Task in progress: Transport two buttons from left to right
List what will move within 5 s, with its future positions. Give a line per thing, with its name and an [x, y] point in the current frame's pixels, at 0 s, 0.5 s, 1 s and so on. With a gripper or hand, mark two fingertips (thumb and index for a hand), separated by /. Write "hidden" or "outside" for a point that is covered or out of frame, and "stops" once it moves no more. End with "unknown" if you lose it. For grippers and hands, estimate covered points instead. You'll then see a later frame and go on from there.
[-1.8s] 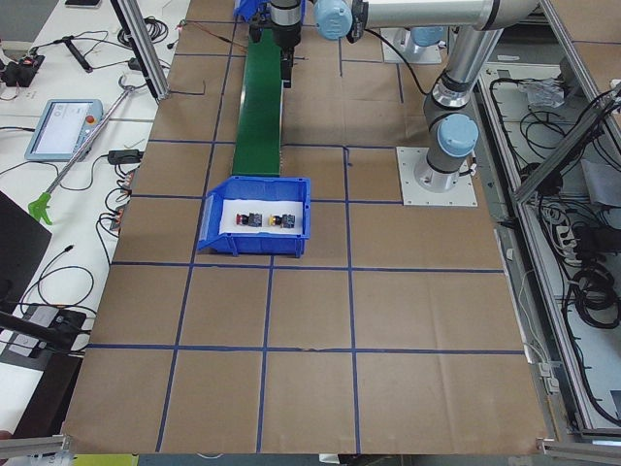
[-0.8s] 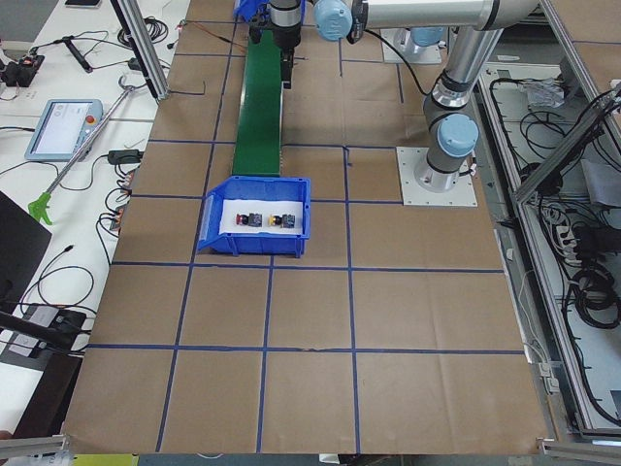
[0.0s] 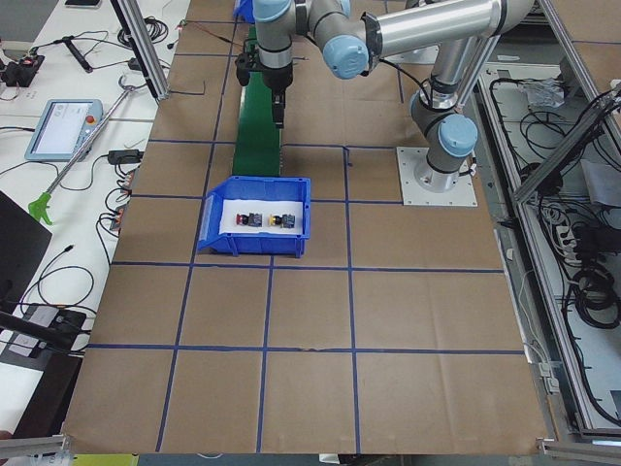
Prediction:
yellow push button: [282, 221] [282, 221] [282, 221] [282, 221] [282, 221] [282, 221] [282, 221] [282, 221] [281, 221] [273, 208] [264, 193]
robot's left gripper: [280, 127]/[282, 104] [284, 169]/[286, 142] [280, 197]/[282, 171] [273, 216]/[275, 190] [277, 224]/[279, 200] [281, 228]/[283, 204] [284, 229]/[286, 206] [287, 231]/[288, 209] [286, 227]/[286, 217] [278, 223]/[279, 212] [271, 201]/[272, 190]

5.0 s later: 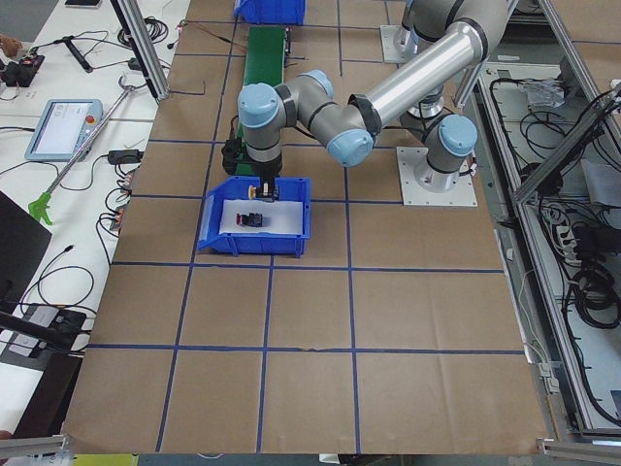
yellow push button: [263, 192] [258, 168] [253, 143] [250, 125] [251, 131] [253, 137] [254, 142] [255, 138] [255, 134] [255, 129] hidden
human hand: [21, 47]/[16, 56] [23, 46]/[20, 55] [25, 46]/[24, 53] stops
robot's left gripper: [270, 200]/[271, 188] [256, 164]/[258, 153] [257, 132]/[258, 123] [255, 132]/[256, 124] [261, 145]/[263, 137] [260, 148]/[261, 140] [258, 149]/[259, 137] [251, 135]/[254, 116] [251, 111]/[254, 91] [248, 147]/[250, 124] [247, 184]/[250, 158]

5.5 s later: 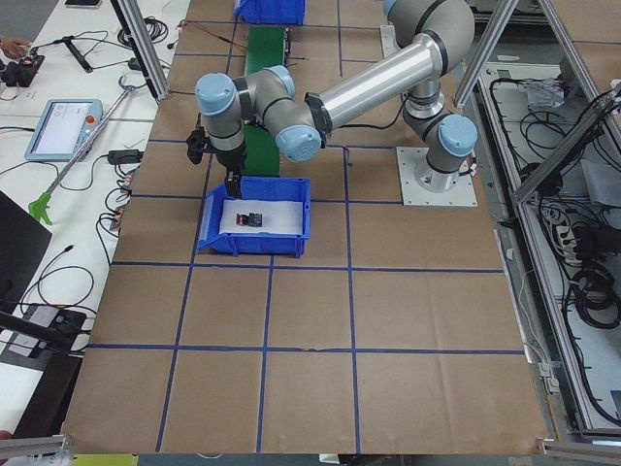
yellow push button: hidden hidden [257, 110] [257, 106] [257, 102] [258, 98] [258, 96] hidden hidden hidden hidden
red push button: [249, 219] [249, 219] [249, 219] [249, 219] [249, 219] [249, 219] [248, 212] [244, 192] [240, 172] [240, 153] [248, 135]
robot's left gripper: [239, 195]/[242, 170] [238, 209]/[241, 184] [244, 218]/[246, 194] [245, 222]/[247, 198] [246, 226]/[248, 202] [248, 228]/[250, 205] [248, 224]/[249, 213] [244, 218]/[245, 207] [240, 187]/[241, 176] [236, 152]/[238, 142] [246, 131]/[247, 122]
robot's right gripper: outside outside outside outside outside [287, 2]/outside [284, 7]/outside [279, 15]/[283, 3] stops

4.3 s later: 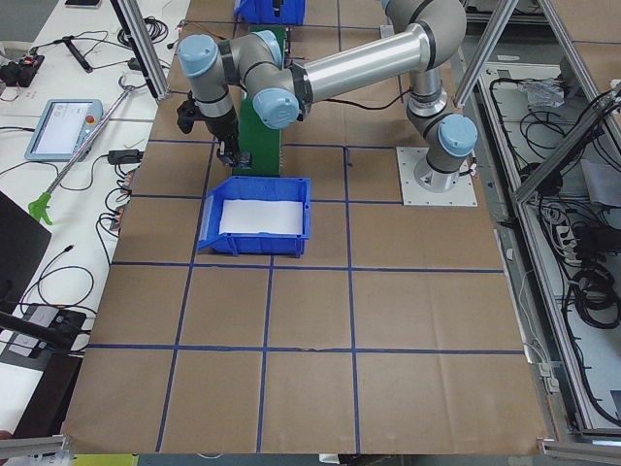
red push button: [237, 159] [245, 141] [252, 133] [255, 148] [255, 152] [256, 152] [256, 147] [257, 142] [257, 137] [257, 132] [257, 127]
robot's left gripper: [236, 164]/[238, 153] [242, 132]/[243, 123] [252, 138]/[253, 130] [255, 153]/[257, 144] [254, 157]/[255, 148] [249, 157]/[251, 138] [244, 138]/[247, 118] [262, 103]/[262, 83] [277, 84]/[276, 64] [280, 84]/[279, 64] [283, 87]/[281, 67]
robot's right gripper: [278, 16]/[281, 4] [277, 18]/[280, 6] [273, 21]/[277, 9] [271, 23]/[275, 11] [270, 23]/[274, 11] [270, 27]/[274, 15] [269, 39]/[273, 29] [261, 41]/[265, 32] [259, 47]/[263, 37] [261, 52]/[265, 41] [264, 54]/[267, 45]

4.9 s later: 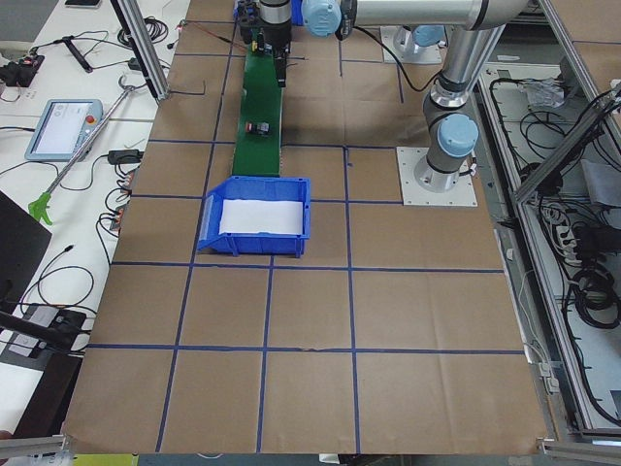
red push button: [257, 128] [258, 123] [258, 119] [259, 115] [259, 111] [259, 107] [259, 103] [260, 99] [260, 96] [260, 92] [261, 89]
robot's right gripper: [263, 54]/[266, 43] [266, 50]/[267, 44] [260, 23]/[261, 17] outside outside outside outside [285, 1]/outside [289, 5]/[288, 1] [289, 6]/outside outside

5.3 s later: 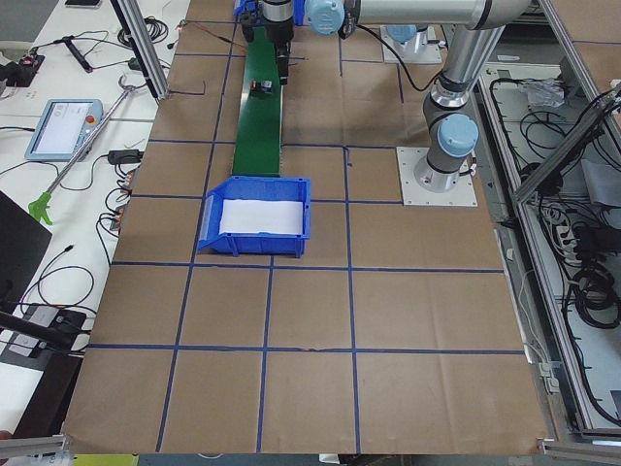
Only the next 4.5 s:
red push button: [261, 86] [261, 82] [262, 79] [262, 75] [262, 72] [263, 69] [263, 66] [263, 63] [264, 60] [264, 56]
robot's right gripper: outside outside outside outside [270, 4]/outside [270, 13]/[273, 2] [270, 27]/[273, 16] [264, 42]/[267, 31] [260, 48]/[264, 38] [261, 52]/[265, 42]

